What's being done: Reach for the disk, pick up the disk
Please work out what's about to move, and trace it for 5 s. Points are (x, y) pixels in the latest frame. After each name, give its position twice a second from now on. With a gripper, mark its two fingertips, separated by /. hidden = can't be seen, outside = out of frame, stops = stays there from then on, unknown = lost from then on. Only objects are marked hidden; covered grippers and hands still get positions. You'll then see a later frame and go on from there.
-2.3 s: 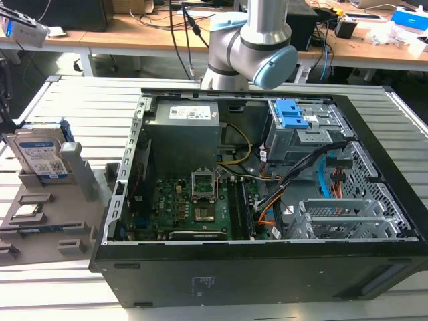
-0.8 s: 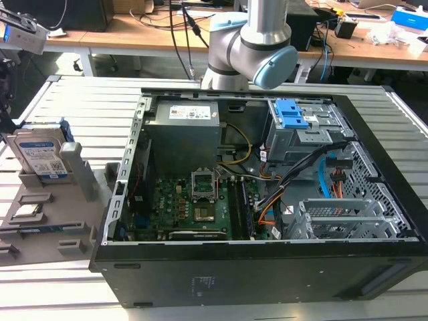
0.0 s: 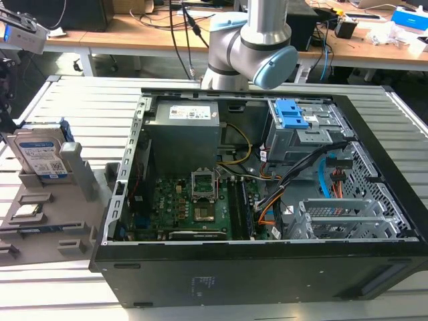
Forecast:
gripper: (6, 128)/(6, 128) (6, 127)/(5, 128) (13, 120)/outside (14, 118)/outside (19, 112)/(4, 126) (20, 111)/(5, 125) (20, 114)/(6, 128) (22, 116)/(8, 130) (23, 114)/(10, 128) (24, 117)/(13, 131) (28, 123)/(17, 137)

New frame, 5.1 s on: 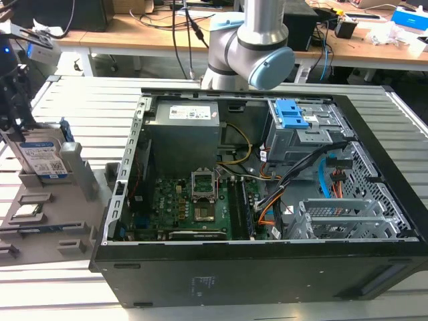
hard disk in blue caddy: (42, 152) (42, 152) (42, 152) (42, 152) (42, 152) (42, 152) (42, 152) (42, 152) (41, 150) (40, 147) (38, 144)
gripper: (29, 125)/(18, 139) (32, 131)/(21, 145) (32, 131)/(22, 145) (31, 134)/(24, 144) (31, 134)/(24, 144) (31, 134)/(24, 144) (31, 134)/(24, 144) (31, 134)/(24, 144) (30, 131)/(22, 141) (28, 128)/(20, 138) (26, 125)/(18, 135)

